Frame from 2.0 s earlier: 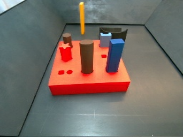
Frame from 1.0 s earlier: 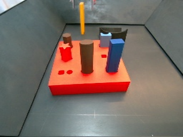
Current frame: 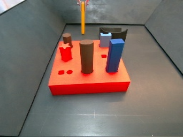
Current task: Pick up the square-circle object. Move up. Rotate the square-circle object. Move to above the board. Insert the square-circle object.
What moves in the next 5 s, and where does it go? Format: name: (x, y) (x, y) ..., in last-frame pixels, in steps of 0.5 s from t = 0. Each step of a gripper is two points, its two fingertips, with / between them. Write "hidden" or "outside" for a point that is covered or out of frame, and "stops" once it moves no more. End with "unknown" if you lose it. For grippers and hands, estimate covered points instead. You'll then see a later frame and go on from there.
yellow two-pronged square-circle object: (83, 18) (83, 18) (83, 9) (81, 6) (80, 4) stops
gripper: (88, 11)/(80, 11) (88, 11)/(81, 11) (88, 1)/(80, 1) outside outside outside outside outside outside outside outside

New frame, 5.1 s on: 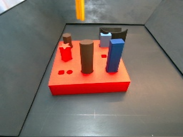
yellow two-pronged square-circle object: (80, 3) (80, 3) (80, 3) (80, 6) (80, 16) (81, 24) stops
gripper: outside outside outside outside (76, 8)/(85, 8) (77, 18)/(85, 18) (77, 18)/(86, 18) (72, 18)/(91, 18) (71, 4)/(91, 3) (71, 3)/(90, 1) (72, 4)/(88, 1)

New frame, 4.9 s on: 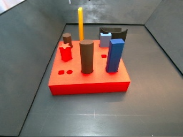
yellow two-pronged square-circle object: (81, 24) (81, 24) (81, 24) (81, 24) (81, 24) (81, 24) (81, 24) (81, 24) (81, 24) (81, 24) (79, 16)
gripper: (72, 4)/(89, 1) (74, 4)/(87, 0) (77, 5)/outside (81, 5)/outside (84, 5)/(77, 0) (87, 4)/(74, 1) (89, 3)/(72, 1) (90, 3)/(71, 2) (90, 7)/(70, 6) (90, 19)/(72, 19) (85, 14)/(76, 14)

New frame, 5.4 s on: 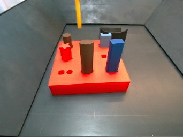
yellow two-pronged square-circle object: (78, 10) (77, 4) (78, 0) (82, 0) (82, 0) (81, 0) (79, 0) (74, 0) (65, 8) (58, 22) (57, 35)
gripper: (83, 1)/(74, 1) outside outside outside outside outside outside outside outside (55, 16)/(59, 10) (58, 31)/(61, 24)

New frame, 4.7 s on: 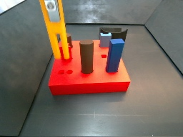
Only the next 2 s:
yellow two-pronged square-circle object: (57, 29) (57, 40) (58, 47) (62, 49) (53, 53)
red board with holes: (89, 65) (89, 65) (89, 65) (88, 65) (84, 66)
tall brown cylinder: (87, 57) (87, 57) (87, 57) (86, 57) (81, 58)
dark blue rectangular block: (115, 56) (115, 56) (115, 56) (114, 56) (110, 58)
red star peg: (66, 53) (66, 53) (66, 53) (65, 53) (62, 53)
gripper: (56, 22)/(60, 16) (58, 37)/(61, 30) (60, 44)/(62, 36) (65, 45)/(66, 38) (54, 52)/(56, 44)

